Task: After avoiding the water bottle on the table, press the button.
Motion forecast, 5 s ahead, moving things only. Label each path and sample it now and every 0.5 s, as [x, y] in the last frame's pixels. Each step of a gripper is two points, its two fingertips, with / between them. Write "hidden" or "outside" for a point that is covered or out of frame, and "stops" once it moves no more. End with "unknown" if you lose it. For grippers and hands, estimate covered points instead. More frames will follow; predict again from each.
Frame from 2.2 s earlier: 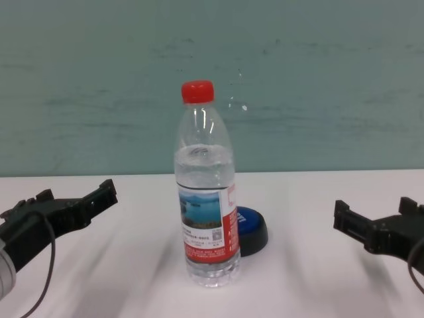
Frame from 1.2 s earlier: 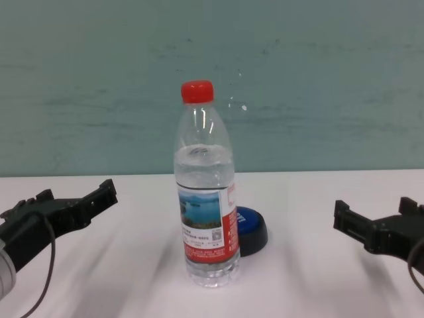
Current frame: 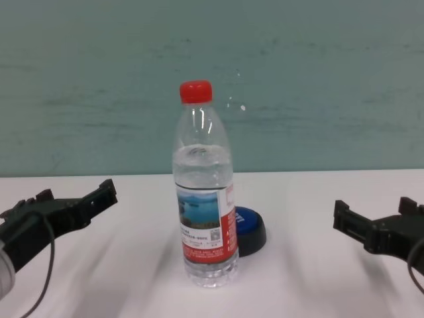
robot's left gripper: [32, 180]/[93, 187] [26, 181]/[89, 187] [18, 182]/[82, 190] [12, 182]/[76, 191] [10, 182]/[76, 193] [15, 185]/[81, 199] [23, 186]/[89, 202] [29, 186]/[95, 202] [36, 185]/[103, 201] [48, 184]/[115, 201] [61, 182]/[128, 200]

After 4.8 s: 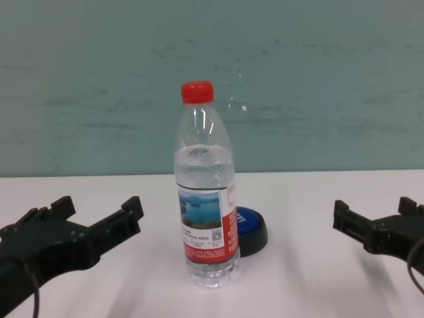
robot's left gripper: [56, 183]/[123, 201] [69, 181]/[136, 199] [78, 184]/[145, 202] [84, 189]/[150, 208] [86, 191]/[152, 209] [81, 188]/[147, 205] [70, 184]/[136, 201] [58, 179]/[124, 195] [45, 167]/[110, 181] [44, 159]/[107, 172] [54, 154]/[115, 168]

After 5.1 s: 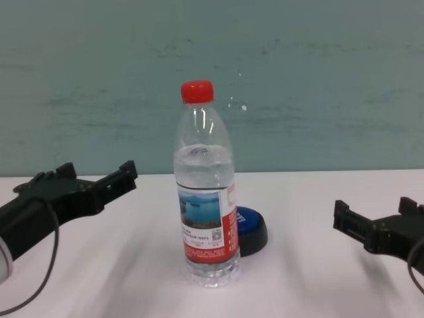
robot's left gripper: [57, 152]/[117, 166] [68, 144]/[127, 158] [73, 138]/[130, 151] [78, 135]/[134, 149] [82, 133]/[136, 147] [86, 134]/[140, 150] [90, 136]/[143, 152] [91, 138]/[144, 154] [93, 140]/[146, 156] [95, 140]/[148, 157] [89, 139]/[142, 155]

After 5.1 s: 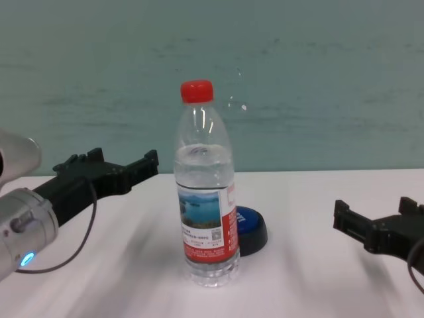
robot's left gripper: [86, 138]/[139, 155] [64, 139]/[117, 155] [43, 140]/[98, 156] [26, 140]/[83, 155] [13, 145]/[72, 161] [11, 156]/[72, 172] [18, 171]/[80, 189] [24, 186]/[85, 204] stops
robot's right gripper: [334, 198]/[395, 198] [334, 198]/[395, 198] [334, 198]/[395, 198] [334, 198]/[395, 198] [334, 198]/[395, 198] [334, 198]/[395, 198] [334, 198]/[395, 198] [334, 198]/[395, 198] [334, 198]/[395, 198] [332, 199]/[393, 198] [326, 201]/[385, 200]

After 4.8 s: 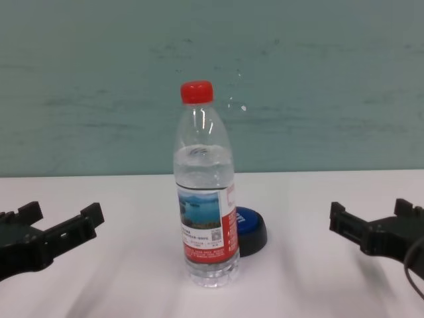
robot's right gripper: [329, 200]/[389, 200] [321, 201]/[380, 199] [321, 195]/[379, 192] [324, 189]/[381, 184] [326, 181]/[381, 175] [324, 173]/[376, 167] [316, 167]/[366, 160] [298, 159]/[346, 150] [276, 156]/[322, 146] [260, 158]/[305, 148] [249, 162]/[294, 152]

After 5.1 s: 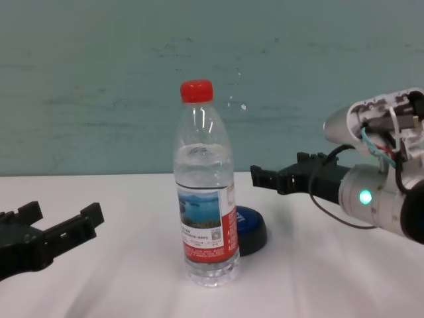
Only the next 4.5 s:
robot's right gripper: [247, 163]/[292, 153] [241, 171]/[285, 161] [237, 176]/[280, 165] [233, 179]/[276, 167] [229, 185]/[271, 172] [228, 192]/[270, 177] [228, 193]/[270, 179] [232, 182]/[275, 168] [241, 172]/[285, 157] [255, 173]/[302, 157]

